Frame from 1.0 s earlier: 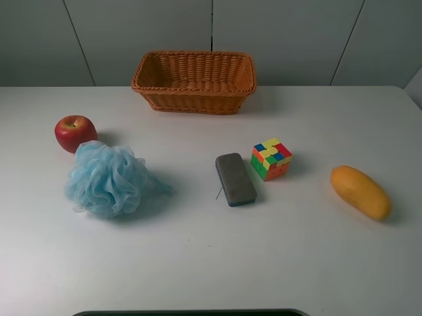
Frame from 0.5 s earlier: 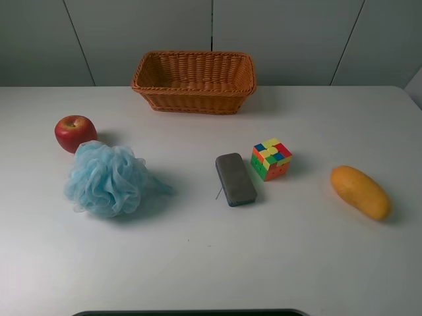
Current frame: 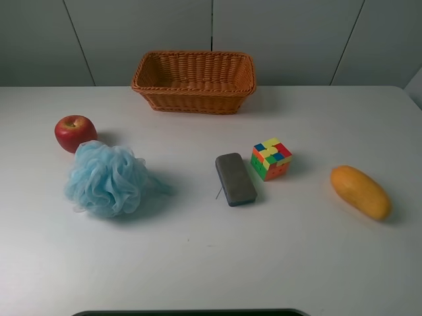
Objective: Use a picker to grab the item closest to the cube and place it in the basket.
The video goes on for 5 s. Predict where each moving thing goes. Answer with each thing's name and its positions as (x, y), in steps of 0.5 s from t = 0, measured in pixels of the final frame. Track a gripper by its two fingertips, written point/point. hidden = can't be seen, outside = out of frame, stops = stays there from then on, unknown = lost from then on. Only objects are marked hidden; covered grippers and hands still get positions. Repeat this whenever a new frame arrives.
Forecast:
gray board eraser: (235, 179) (235, 179) (235, 179) (235, 179) (235, 179) (235, 179) (233, 180) (231, 177) (224, 121) (210, 65) (192, 48)
black robot gripper: outside (350, 66)/(418, 60) (289, 125)/(349, 118) (228, 185)/(281, 176) (216, 202)/(265, 192) (217, 206)/(262, 196) (220, 204)/(255, 197) (221, 200)/(252, 195) (215, 146)/(247, 143) (202, 94)/(232, 91) (187, 76)/(208, 73)

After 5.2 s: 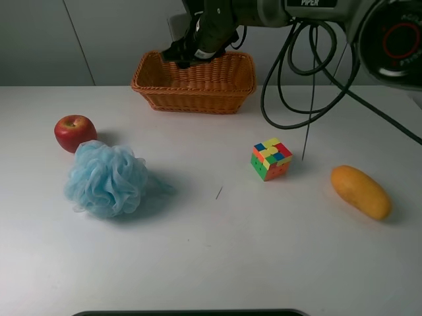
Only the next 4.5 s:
gray board eraser: (183, 40) (191, 70) (191, 84) stops
black robot gripper: (179, 68)/(197, 64) (180, 81)/(210, 75) (178, 80)/(212, 71) outside outside outside outside outside outside outside

